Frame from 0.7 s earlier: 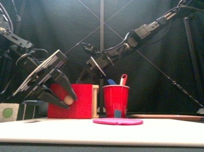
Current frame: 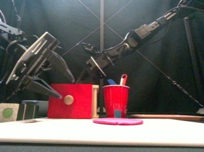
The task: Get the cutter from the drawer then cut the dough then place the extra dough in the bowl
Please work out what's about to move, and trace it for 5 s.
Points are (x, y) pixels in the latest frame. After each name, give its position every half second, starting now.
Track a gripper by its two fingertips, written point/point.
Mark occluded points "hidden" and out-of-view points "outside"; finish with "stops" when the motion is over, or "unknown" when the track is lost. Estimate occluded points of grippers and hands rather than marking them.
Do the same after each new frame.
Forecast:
round metal cutter with handle: hidden hidden hidden hidden hidden hidden hidden hidden hidden (72, 86) (75, 73)
left gripper: (74, 82)/(61, 97) (66, 68)/(58, 79) (57, 53)/(55, 61) (52, 46)/(53, 52) (51, 50)/(51, 55) (49, 54)/(49, 59) (47, 57)/(47, 62) (46, 59)/(46, 64) (45, 61)/(45, 66) (44, 62)/(44, 67) (44, 63)/(44, 68)
right gripper: (75, 86)/(78, 88) (75, 82)/(78, 84) (75, 78)/(78, 80) (74, 77)/(78, 79) (72, 81)/(76, 84) (71, 86)/(76, 89) (72, 89)/(76, 91) (71, 89)/(74, 90) (70, 88)/(72, 89) (70, 81)/(72, 82) (75, 64)/(77, 65)

